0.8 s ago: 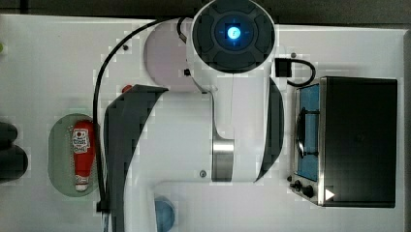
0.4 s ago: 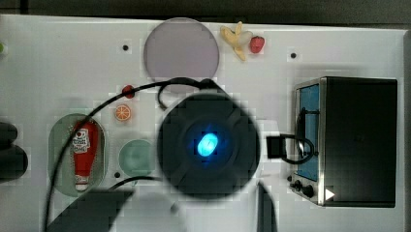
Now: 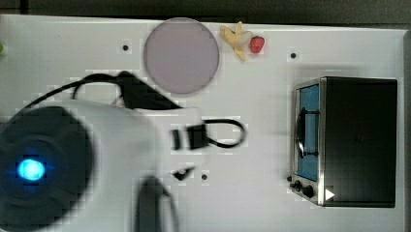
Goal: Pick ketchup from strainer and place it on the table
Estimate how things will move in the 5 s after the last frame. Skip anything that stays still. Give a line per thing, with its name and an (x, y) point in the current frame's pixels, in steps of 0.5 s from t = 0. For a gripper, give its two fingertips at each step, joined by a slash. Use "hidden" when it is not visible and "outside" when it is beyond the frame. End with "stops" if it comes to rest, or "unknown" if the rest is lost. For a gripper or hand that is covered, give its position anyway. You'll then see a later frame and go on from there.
red ketchup bottle: hidden (84, 153) (84, 153) (84, 153) (84, 153) (83, 153) (82, 153) (77, 148) (89, 135) (123, 112) hidden
gripper: (179, 156)/(139, 128) (122, 153)/(84, 138) (74, 161)/(36, 157) (72, 161)/(37, 160) (93, 162)/(63, 160) (99, 162)/(70, 159) (93, 158)/(74, 157) (95, 158)/(76, 156) (69, 146)/(46, 143) (107, 127)/(82, 123) (200, 105)/(177, 98)

